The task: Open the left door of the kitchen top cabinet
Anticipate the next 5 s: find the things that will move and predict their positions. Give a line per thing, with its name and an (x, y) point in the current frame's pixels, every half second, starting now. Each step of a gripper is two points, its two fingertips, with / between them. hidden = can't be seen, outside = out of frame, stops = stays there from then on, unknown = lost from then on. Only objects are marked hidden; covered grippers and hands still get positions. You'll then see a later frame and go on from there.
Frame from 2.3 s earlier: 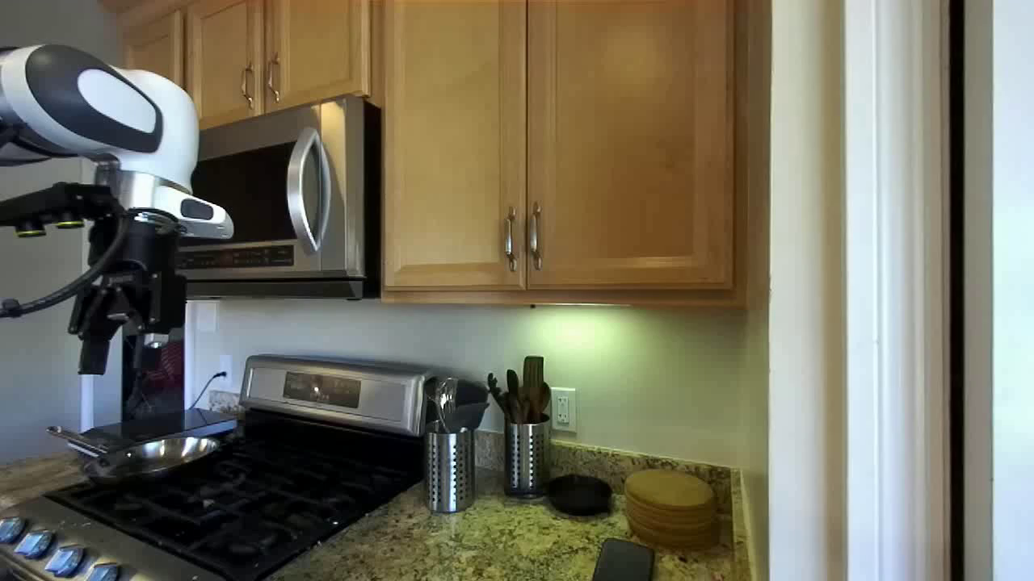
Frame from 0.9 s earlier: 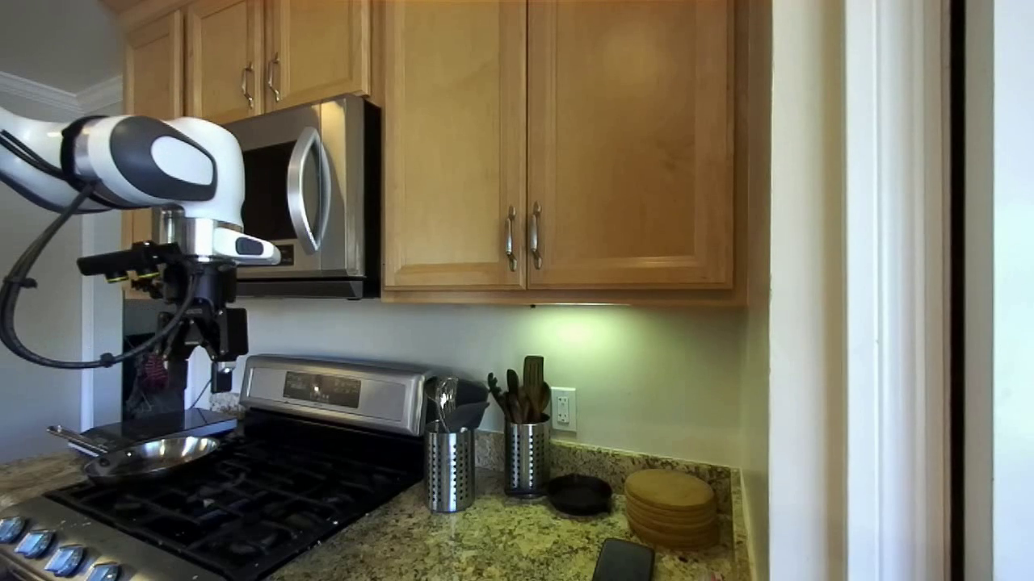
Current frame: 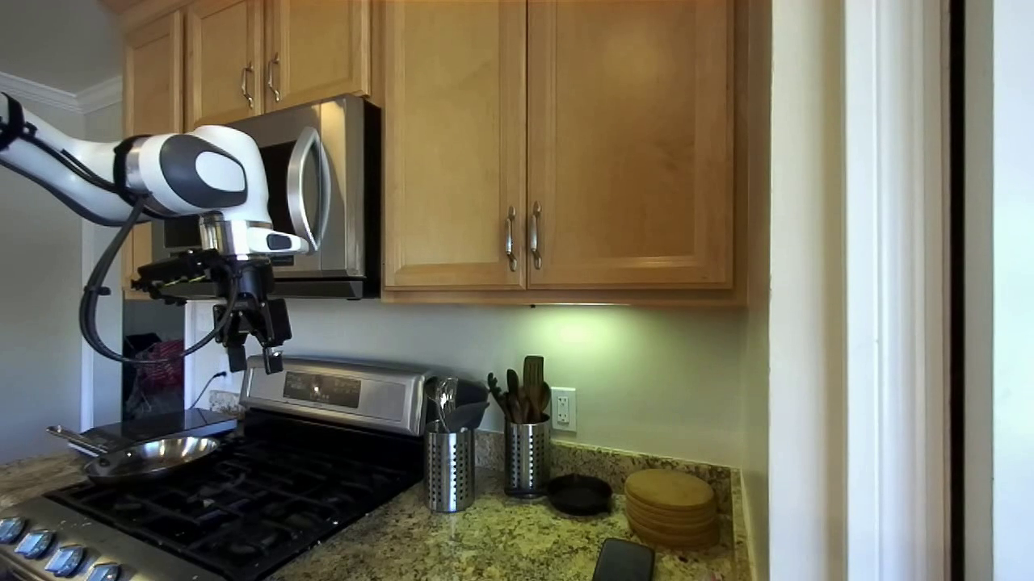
gripper: (275, 373)/(242, 372) (344, 377)/(320, 376) (413, 369)/(396, 367) (445, 344)/(422, 336) (462, 300)/(432, 296) (479, 260)/(447, 261) (485, 257)/(452, 259) (488, 252)/(456, 254) (496, 243)/(461, 244) (514, 238)/(475, 241) (510, 237)/(480, 238)

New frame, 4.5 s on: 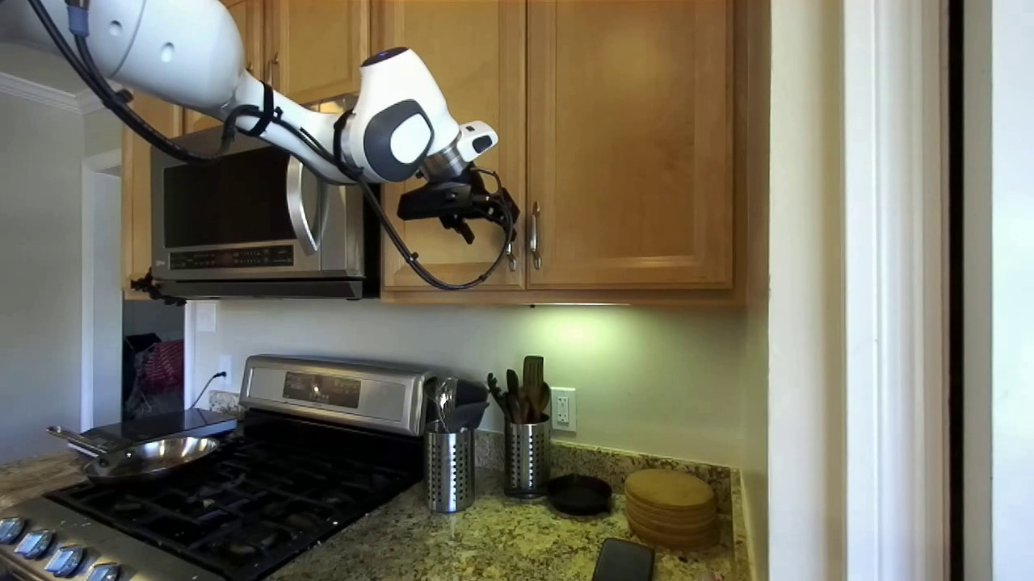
wooden cabinet door with metal handle: (454, 144) (454, 144) (454, 144) (454, 144) (454, 144) (454, 144) (451, 144) (437, 144) (412, 144) (386, 144) (355, 144)
gripper: (513, 238)/(474, 242) (510, 237)/(479, 238) (519, 242)/(487, 244) (522, 242)/(497, 244) (520, 240)/(508, 241) (515, 239)/(508, 240) (505, 236)/(499, 238) (475, 231)/(469, 233) (422, 226)/(417, 228) (381, 224)/(376, 226) (325, 220)/(317, 223)

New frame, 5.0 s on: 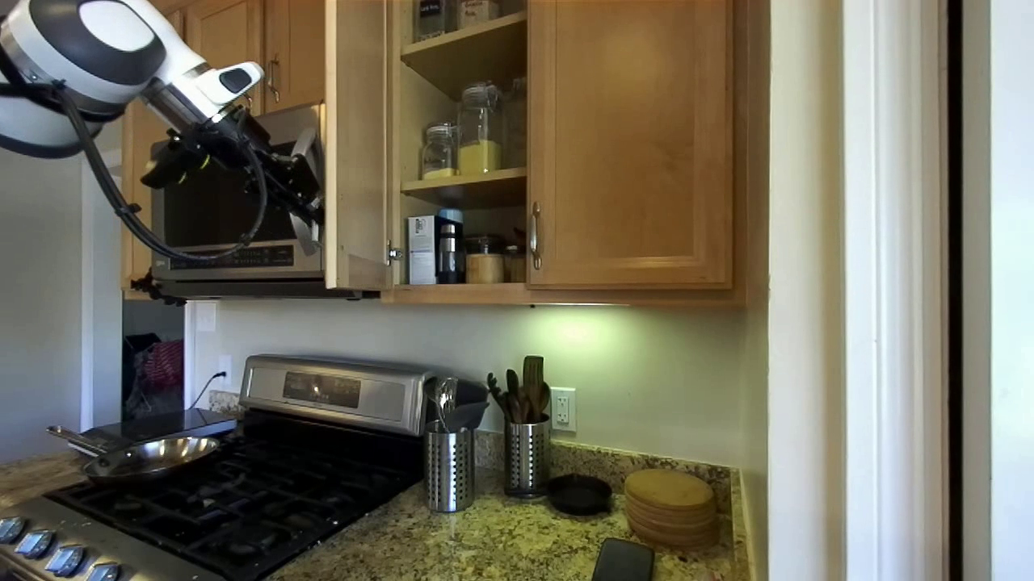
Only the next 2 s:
gripper: (325, 220)/(317, 223) (328, 226)/(297, 234) (354, 252)/(308, 263) (383, 257)/(336, 272) (411, 293)/(362, 311)

